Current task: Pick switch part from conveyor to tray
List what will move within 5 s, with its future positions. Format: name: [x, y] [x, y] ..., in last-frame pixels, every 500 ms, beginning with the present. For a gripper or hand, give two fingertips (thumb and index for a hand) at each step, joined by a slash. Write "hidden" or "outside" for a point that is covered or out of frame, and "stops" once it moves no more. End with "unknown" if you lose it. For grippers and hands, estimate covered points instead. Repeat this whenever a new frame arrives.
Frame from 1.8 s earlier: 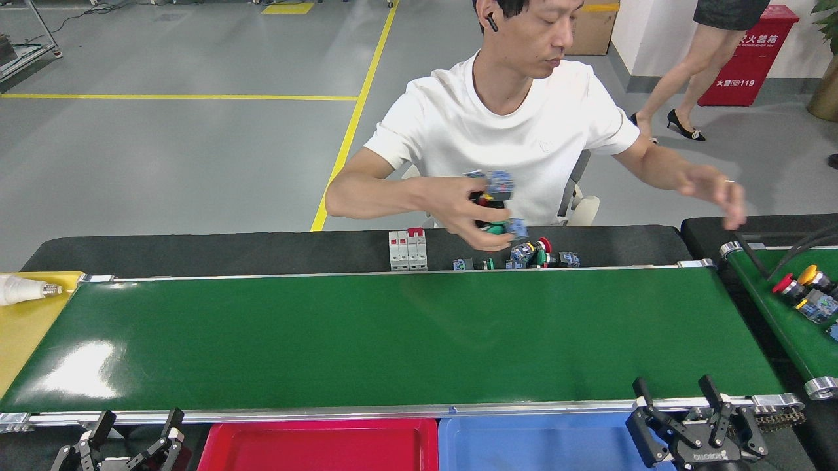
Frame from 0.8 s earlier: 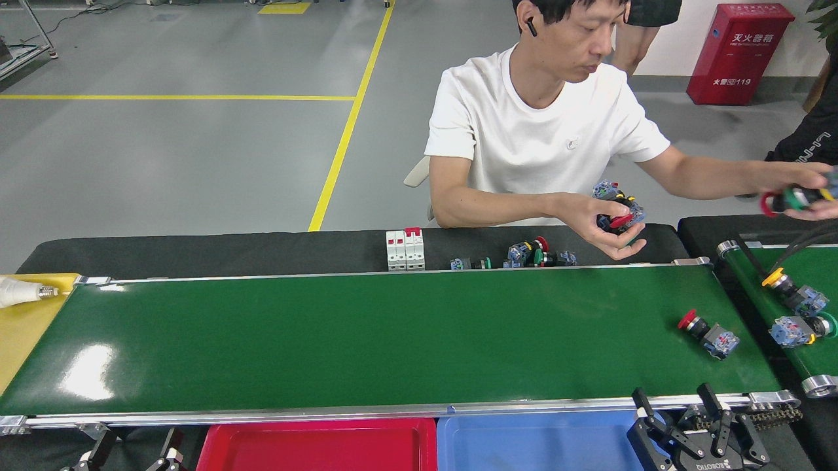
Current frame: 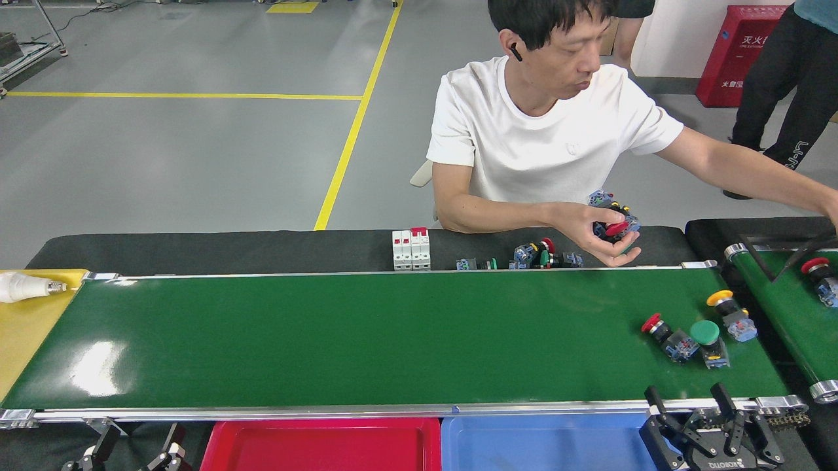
red push-button switch: [669, 338] [639, 339] [625, 346] [588, 334] [553, 326] [521, 323] [490, 322] [460, 321] [423, 321] [388, 321] [367, 318]
green push-button switch: [710, 344] [679, 347] [662, 344] [630, 337] [604, 330] [554, 353] [440, 439] hidden hidden hidden hidden
yellow push-button switch: [732, 315] [707, 317] [694, 326] [673, 327] [649, 327] [616, 325] [583, 323] [553, 322] [515, 319] [479, 317] [450, 317]
green push-button switch: hidden hidden hidden hidden [791, 359] [742, 368] [707, 364] [675, 363] [635, 357] [595, 353] [563, 352]
red push-button switch: [824, 281] [813, 288] [821, 301] [804, 312] [787, 327] [762, 338] [727, 334] [696, 334] [656, 328] [617, 323] [587, 323]
red push-button switch: [617, 225] [633, 232] [716, 210] hidden hidden [826, 315] [800, 328] [764, 356] [720, 352] [679, 346] [648, 345]
red push-button switch: [533, 253] [536, 253] [551, 256] [558, 257] [562, 259] [663, 276] [825, 307] [787, 317] [690, 303] [649, 304] [621, 305]
green push-button switch: [606, 207] [616, 230] [637, 238] [652, 245] [717, 231] [801, 205] hidden hidden [833, 294] [809, 292] [800, 299]
red push-button switch with yellow band: [564, 260] [567, 260] [583, 264] [590, 266] [594, 267] [591, 265] [584, 260] [584, 252] [580, 251] [577, 235] [786, 217]
green push-button switch with yellow band: [545, 259] [548, 259] [564, 263] [570, 264] [568, 266] [556, 268] [550, 267] [570, 260] [574, 260] [586, 248] [799, 219]
red push-button switch: hidden hidden hidden hidden hidden hidden hidden [596, 259] [590, 253] [598, 238] [809, 223]
green push-button switch: [477, 264] [480, 264] [493, 266] [500, 266] [504, 267] [502, 266] [498, 266] [499, 266] [489, 265] [480, 264] [480, 264]
white circuit breaker: [420, 249] [423, 249] [438, 249] [444, 249] [448, 249] [446, 249] [441, 249] [444, 249] [433, 249] [423, 249] [425, 249]
white circuit breaker: [402, 250] [405, 250] [420, 250] [426, 249] [430, 249] [428, 249] [423, 249] [425, 249] [415, 249] [405, 250] [407, 249]
hand on the left: [623, 217]/[638, 234] [625, 226]/[646, 251] [647, 228]/[671, 250] [652, 230]/[677, 260] [623, 236]/[646, 261] [570, 246]/[588, 258] [560, 251]/[576, 266] [572, 242]/[585, 258] [572, 238]/[581, 255] [539, 227]/[546, 248] [533, 223]/[538, 246]
hand on the right: outside [624, 219]/[642, 243] [691, 188]/[709, 207] [667, 197]/[693, 218] [696, 201]/[730, 220] [762, 198]/[801, 213] outside [572, 232]/[583, 256] [569, 232]/[581, 256] [581, 222]/[592, 246] [760, 214]/[809, 210]
robot's left gripper: [118, 430]/[180, 428] [121, 430]/[184, 430] [129, 408]/[191, 410] [150, 405]/[211, 408] [159, 408]/[220, 410] [209, 398]/[266, 409] [294, 363]/[347, 387] [296, 365]/[348, 389] [349, 330]/[398, 353] [353, 324]/[400, 344] [371, 312]/[378, 315]
robot's right gripper: [719, 388]/[656, 390] [731, 395]/[668, 398] [726, 360]/[667, 362] [655, 344]/[602, 350] [619, 333]/[607, 334] [572, 333]/[570, 334] [463, 429]/outside [482, 400]/[448, 441] [662, 365]/[608, 367] [691, 396]/[631, 400] [634, 365]/[579, 374]

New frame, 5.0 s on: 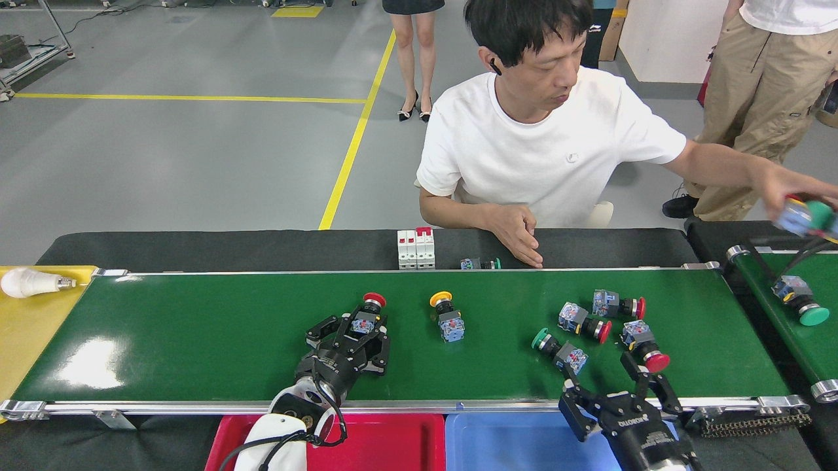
red push-button switch: [365, 318] [323, 395] [293, 450] [292, 448] [293, 449] [289, 450] [290, 448] [296, 449] stops
yellow push-button switch: [448, 317] [430, 317] [408, 317] [379, 316] [351, 314] [318, 315] [310, 314] [312, 354] [337, 421] [350, 457] [350, 458]
green push-button switch: [560, 352] [544, 353] [513, 364] [427, 431] [377, 470] [373, 470] [375, 470] [379, 470] stops
red push-button switch: [585, 323] [567, 326] [546, 328] [515, 327] [486, 326] [452, 325] [426, 323] [400, 323] [377, 321] [350, 319] [320, 318]
red push-button switch: [646, 345] [627, 350] [605, 353] [572, 352] [541, 351] [506, 350] [477, 348] [451, 348] [425, 346] [397, 345] [365, 345]
red push-button switch: [619, 305] [603, 309] [583, 311] [553, 311] [523, 310] [490, 308] [464, 307] [440, 307] [417, 306] [391, 304] [362, 303]
green push-button switch: [800, 300] [784, 316] [766, 344] [733, 347] [701, 347] [665, 344] [636, 344] [610, 344] [584, 342] [556, 342] [483, 392]
red push-button switch with yellow band: [804, 216] [824, 272] [829, 314] [783, 323] [745, 327] [708, 323] [681, 323] [657, 326] [631, 323] [603, 322] [573, 321]
green push-button switch with yellow band: [817, 217] hidden hidden hidden [817, 299] [791, 308] [759, 323] [735, 328] [710, 330] [683, 331] [652, 330]
red push-button switch: [828, 222] hidden hidden hidden [826, 328] [769, 324] [742, 330] [721, 332] [696, 334] [668, 336] [636, 334]
green push-button switch: [481, 264] [492, 264] [530, 263] [560, 260] [581, 258] [587, 253] [593, 253] [609, 254] hidden hidden hidden
white circuit breaker: [426, 249] [437, 249] [444, 248] [467, 246] [523, 243] [641, 228] hidden [829, 323] [789, 333] [741, 339] [696, 337]
white circuit breaker: [407, 249] [418, 249] [425, 249] [446, 248] [495, 250] [502, 250] [505, 250] [509, 251] [517, 254] [545, 246] [679, 238]
hand on the left: [533, 222]/[538, 246] [528, 241]/[519, 260] [527, 245]/[520, 261] [497, 236]/[489, 249] [520, 223]/[515, 238] [641, 208]/[642, 229] [788, 303]/[807, 310] [747, 286]/[785, 293] [603, 259]/[606, 273] [549, 235]/[543, 257] [568, 224]/[577, 249]
hand on the right: [775, 213]/[828, 207] [636, 223]/[652, 227] [542, 237]/[548, 250] [564, 242]/[564, 256] [580, 244]/[582, 258] [587, 240]/[591, 256] [593, 242]/[597, 256] [604, 243]/[615, 253] outside outside [664, 228]/[699, 240]
robot's left gripper: [370, 313]/[378, 316] [329, 371]/[340, 376] [257, 419]/[309, 442] [183, 414]/[240, 416] [281, 349]/[333, 362] [299, 315]/[348, 324] [316, 313]/[319, 314] [319, 356]/[322, 357] [282, 411]/[332, 439] [180, 408]/[237, 412] [235, 365]/[290, 375]
robot's right gripper: [628, 360]/[574, 370] [555, 342]/[542, 346] [513, 362]/[509, 365] [429, 436]/outside [547, 339]/[503, 355] [701, 396]/[641, 388] [691, 396]/[632, 392] [652, 360]/[598, 360] [627, 350]/[579, 351] [557, 339]/[553, 340] [503, 390]/[500, 392]

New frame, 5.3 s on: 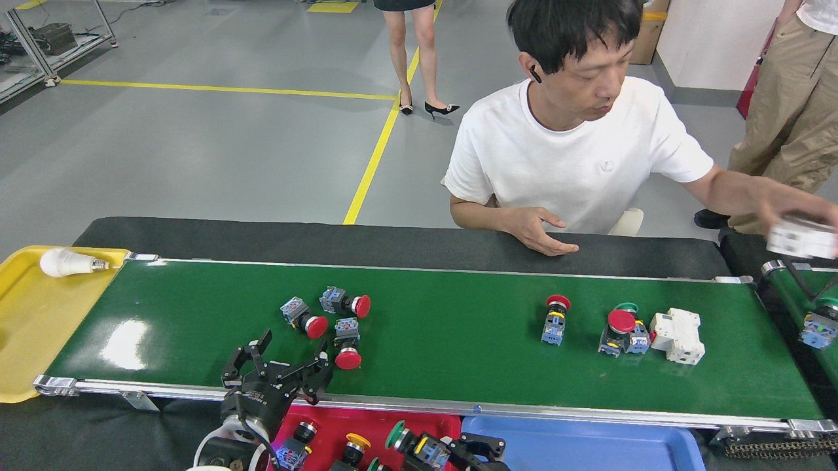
red push-button switch: [296, 445] [296, 445] [296, 445] [295, 445] [297, 444] [294, 445] [285, 449] [280, 452] [279, 453] [284, 451] [289, 447]
red push-button switch: [304, 318] [276, 311] [269, 321] [274, 379] [314, 432] [329, 438] [321, 442] [317, 444] stops
red push-button switch: [347, 344] [332, 322] [311, 317] [288, 316] [267, 313] [241, 311] [202, 317] [184, 315] [180, 308] [275, 415] [343, 426]
red push-button switch: [346, 302] [319, 292] [309, 286] [289, 284] [269, 282] [244, 281] [205, 286] [173, 289] [147, 290] [132, 283] [113, 278]
red push-button switch with yellow band: [555, 319] [523, 317] [496, 316] [470, 315] [448, 315] [420, 313] [379, 314] [346, 314] [318, 315] [297, 312] [273, 309]
green push-button switch with yellow band: [634, 328] [600, 324] [571, 324] [544, 324] [521, 323] [492, 317] [450, 315] [416, 314] [387, 315] [366, 313] [342, 312]
red push-button switch: [617, 332] [582, 328] [553, 328] [524, 328] [500, 328] [471, 325] [428, 324] [392, 324] [362, 324] [340, 322] [314, 321]
green push-button switch: [821, 323] [738, 317] [711, 316] [685, 316] [665, 318] [635, 315] [592, 310] [557, 307] [529, 307] [509, 307] [484, 307]
white circuit breaker: [677, 335] [642, 332] [613, 331] [586, 331] [565, 327] [539, 313] [528, 372] [551, 423] [582, 449] [598, 455] [603, 456]
white circuit breaker: [801, 239] [836, 330] [818, 330] [777, 337] [740, 337] [709, 335] [663, 328] [626, 324] [597, 323] [575, 326] [549, 327]
hand on the left: [564, 224]/[577, 247] [564, 225]/[576, 247] [564, 226]/[574, 243] [563, 228]/[570, 242] [560, 233]/[562, 244] [559, 231]/[561, 238] [541, 219]/[545, 226] outside outside outside outside
hand on the right: [773, 228]/[831, 230] [764, 207]/[822, 206] [536, 128]/[525, 119] [548, 154]/[540, 145] [567, 233]/[562, 243] [564, 231]/[560, 240] [550, 212]/[545, 221] outside outside outside outside
robot's left gripper: [274, 334]/[325, 344] [271, 297]/[313, 303] [282, 301]/[283, 302] [286, 381]/[291, 383] [277, 404]/[328, 432] [178, 386]/[235, 389] [178, 314]/[230, 311] [170, 305]/[199, 303] [189, 297]/[191, 297] [286, 411]/[298, 419] [244, 403]/[294, 433]
robot's right gripper: [443, 428]/outside [498, 371]/[456, 401] [684, 371]/[628, 364] [703, 384]/[642, 378] [590, 333]/[539, 334] [545, 317]/[538, 318] [535, 375]/[529, 379] [590, 444]/outside [613, 398]/[576, 421] [693, 371]/[640, 366] [716, 379]/[659, 370]

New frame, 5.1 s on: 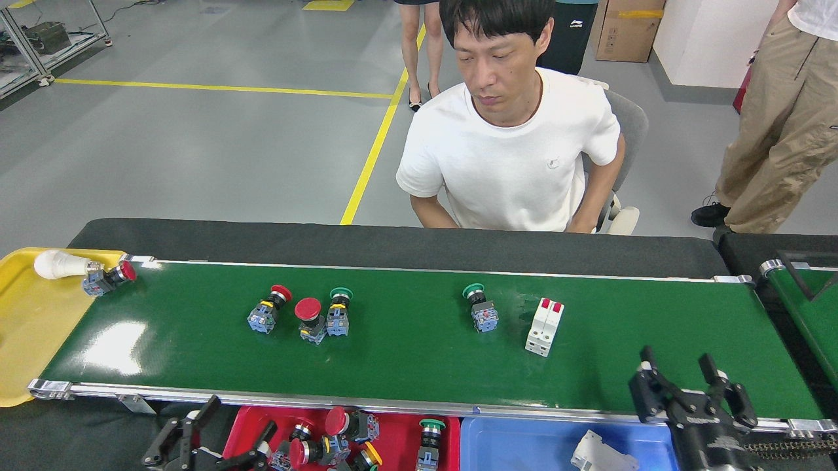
red push-button switch: [319, 450] [331, 459] stops
red push-button switch: [110, 277] [69, 286] [63, 290] [55, 294] [55, 293] [58, 291] [58, 291] [51, 295] stops
red push-button switch with yellow band: [270, 309] [249, 306] [221, 304] [199, 308] [218, 345] [268, 406] [307, 441] stops
green push-button switch with yellow band: [338, 311] [317, 309] [290, 307] [258, 307] [236, 307] [213, 306] [187, 304] [157, 306] [127, 308] [102, 307] [75, 313]
red push-button switch: [310, 321] [288, 318] [259, 316] [233, 316] [249, 338] [266, 365] [237, 365] [203, 366] [180, 347] [174, 333] [221, 385]
green push-button switch: [481, 307] [458, 306] [430, 304] [394, 303] [367, 302] [343, 302] [318, 301] [287, 302] [256, 302] [231, 301] [210, 299]
white circuit breaker: [545, 327] [520, 326] [488, 321] [486, 360] [549, 428] [613, 467] hidden hidden hidden hidden hidden
hand on the right: outside [574, 220]/[584, 232] [559, 215]/[574, 229] [547, 214]/[560, 228] [541, 215]/[549, 226] [541, 211]/[550, 223] [547, 206]/[558, 220] [543, 206]/[557, 223] [520, 218]/[532, 228] outside outside
robot's left gripper: [227, 401]/[279, 427] [155, 371]/[211, 376] [187, 304]/[237, 307] [195, 302]/[197, 302] [224, 334]/[226, 335] [287, 406]/[290, 409] [259, 416]/[309, 449] [149, 391]/[205, 396] [129, 359]/[184, 358] [176, 330]/[178, 330] [199, 367]/[201, 367]
robot's right gripper: [708, 363]/[651, 356] [557, 328]/[507, 333] [488, 311]/[482, 312] [474, 308]/[469, 310] [529, 436]/outside [575, 375]/[539, 403] [714, 378]/[657, 369] [746, 417]/[683, 409] [742, 423]/[679, 416] stops

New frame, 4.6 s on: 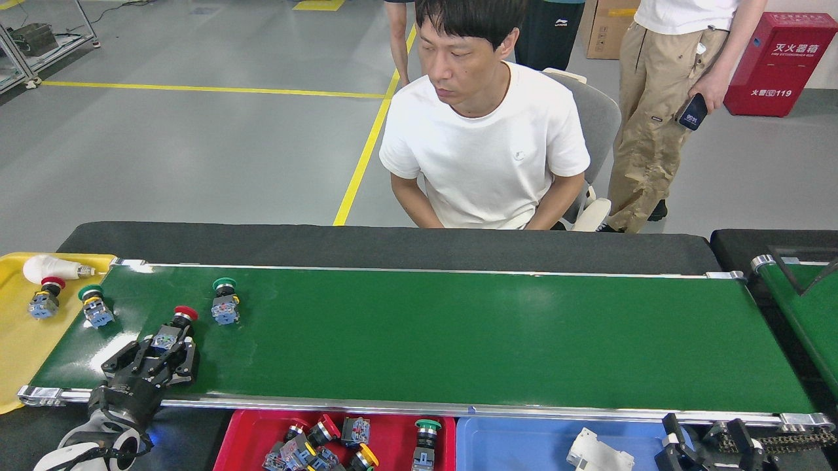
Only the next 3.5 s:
green push-button switch with yellow band: [96, 306] [67, 316] [50, 322] [50, 322] [50, 322] [50, 322] [49, 321] [29, 330]
red push-button switch: [173, 331] [237, 404] [276, 452] [270, 459] [273, 466] [275, 468] [276, 468] [267, 470]
green push-button switch: [225, 301] [204, 299] [180, 297] [155, 296] [130, 294] [105, 292] [80, 308] [59, 320]
robot's left gripper: [181, 329]/[183, 329] [217, 392]/[220, 393] [305, 458]/[311, 465] [244, 421]/[294, 456] [161, 400]/[216, 407] [175, 405]/[230, 407] [212, 391]/[268, 395] [173, 435]/[234, 436]
robot's right gripper: [735, 424]/[673, 418] [737, 424]/[675, 418] [741, 425]/[679, 419] [741, 425]/[679, 419] [739, 427]/[678, 421] [746, 428]/[684, 421] [754, 441]/[691, 435] [749, 439]/[687, 435]

